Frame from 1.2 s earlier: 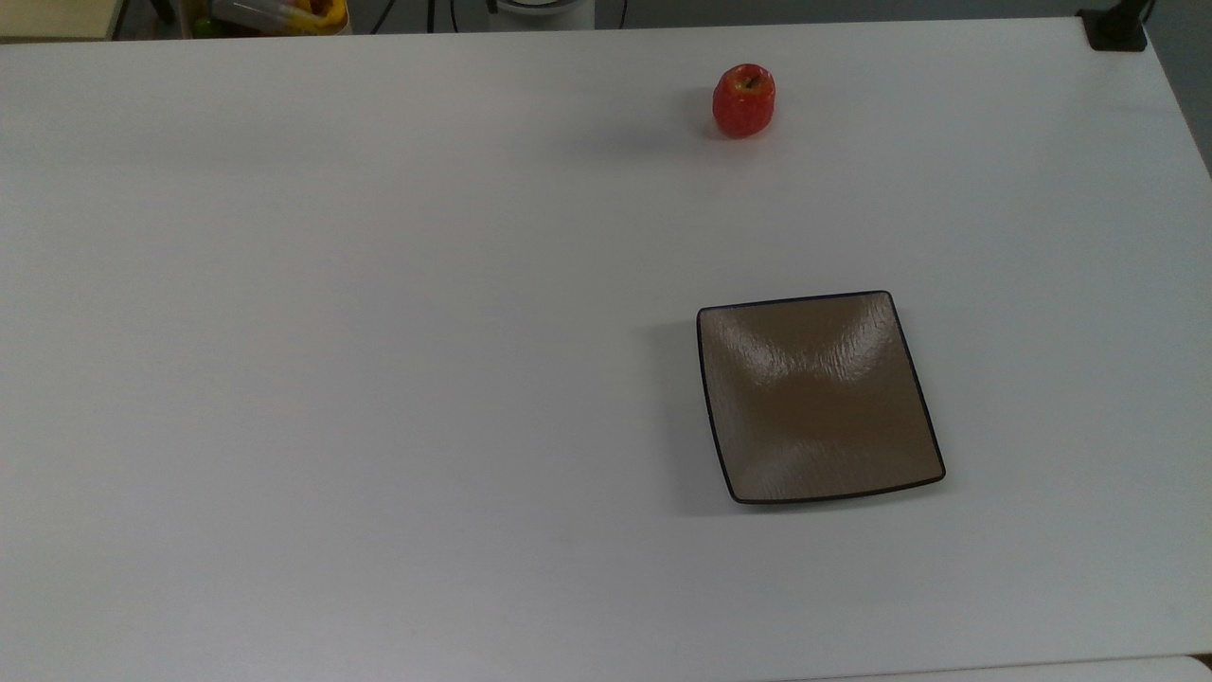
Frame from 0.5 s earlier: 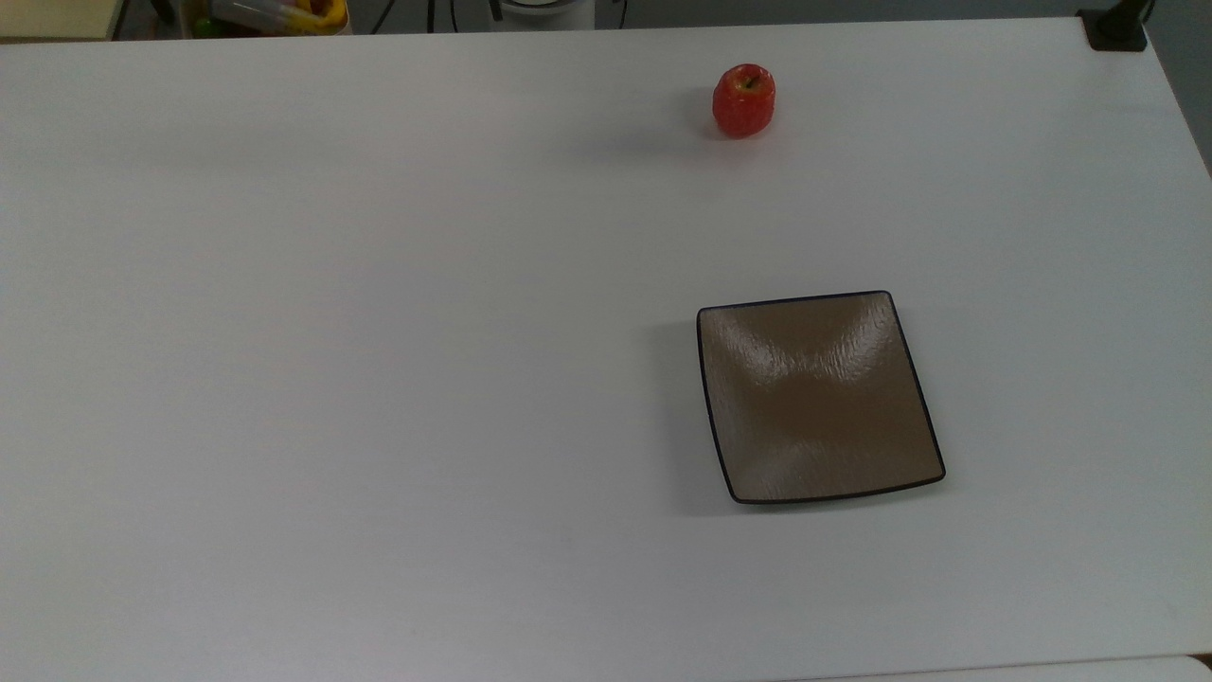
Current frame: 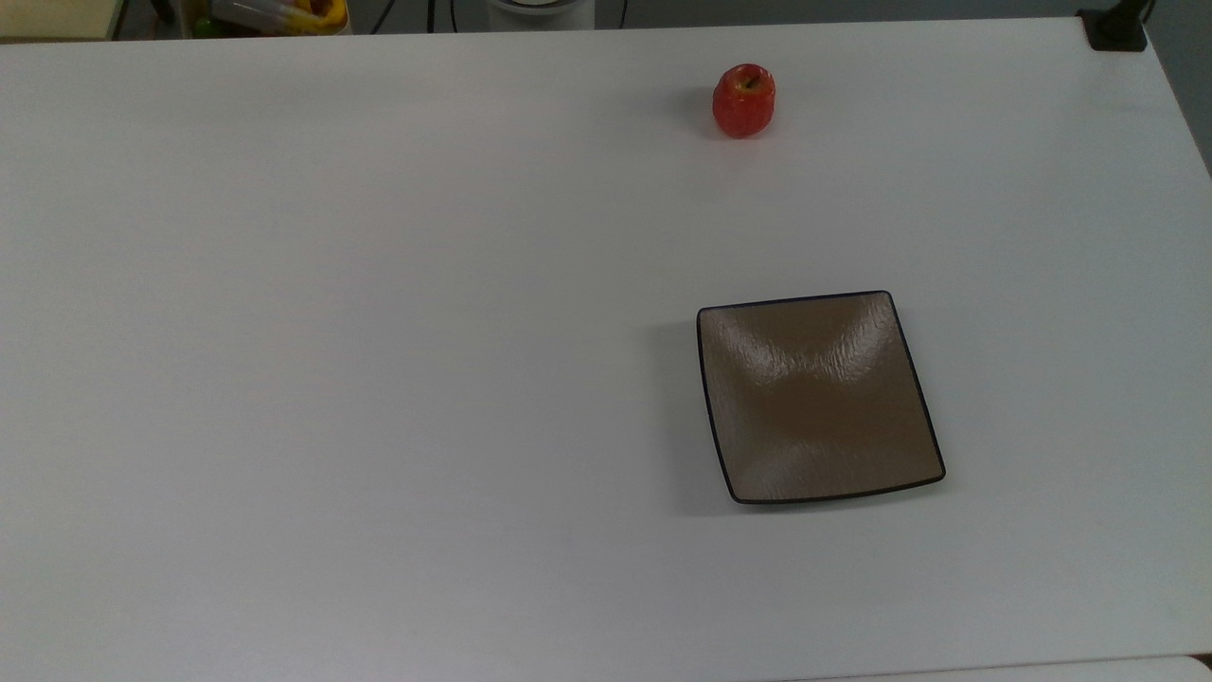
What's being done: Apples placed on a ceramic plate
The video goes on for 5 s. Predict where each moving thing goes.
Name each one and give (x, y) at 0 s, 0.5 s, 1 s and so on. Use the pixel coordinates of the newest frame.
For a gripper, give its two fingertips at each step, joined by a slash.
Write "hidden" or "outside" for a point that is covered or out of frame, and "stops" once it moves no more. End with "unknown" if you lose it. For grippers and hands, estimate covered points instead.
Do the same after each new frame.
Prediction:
red apple: (744, 100) (744, 100) (744, 100) (744, 100) (744, 100) (739, 100) (741, 96) (744, 69) (748, 118) (793, 270) (809, 361)
robot gripper: outside outside (703, 38)/(782, 23) (715, 76)/(795, 60) (706, 95)/(781, 82) (702, 106)/(769, 94) (710, 102)/(770, 88) (708, 74)/(778, 61) (705, 127)/(789, 112) (749, 281)/(829, 263) (767, 369)/(839, 348)

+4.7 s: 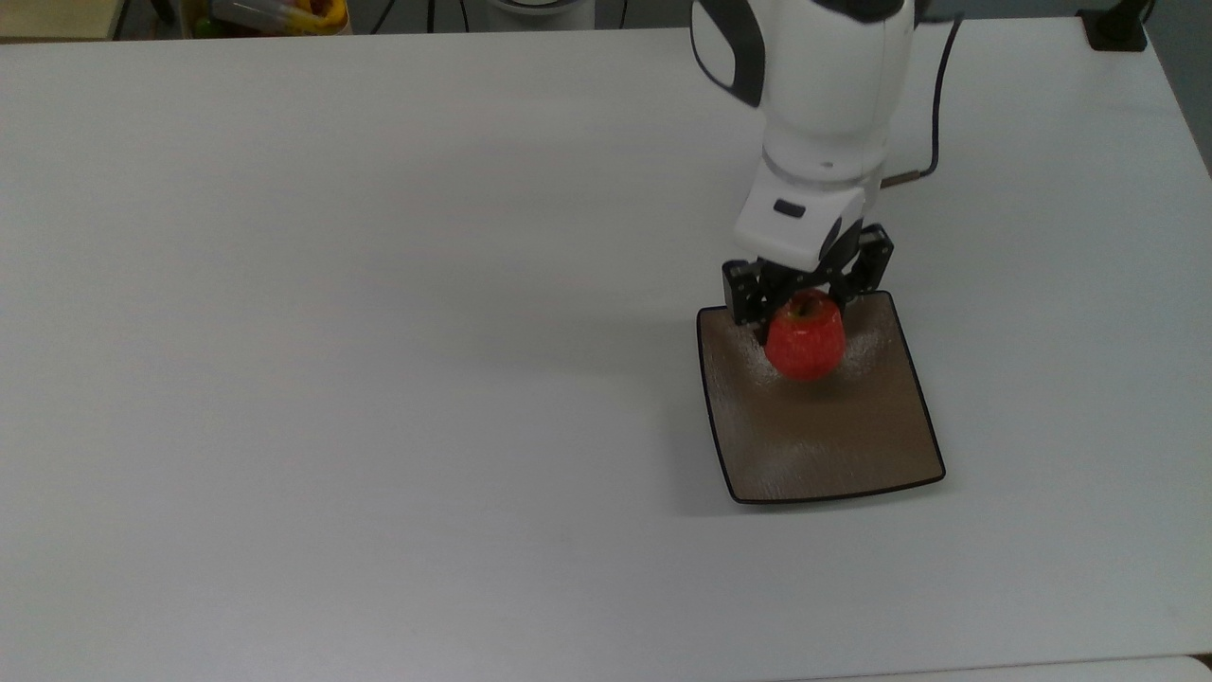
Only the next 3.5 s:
red apple: (805, 335) (814, 383) (829, 407) (814, 396) stops
robot gripper: (763, 345)/(837, 324) (769, 389)/(841, 368) (756, 395)/(843, 368) (739, 327)/(838, 306) (621, 108)/(742, 102) outside outside (498, 38)/(615, 34)

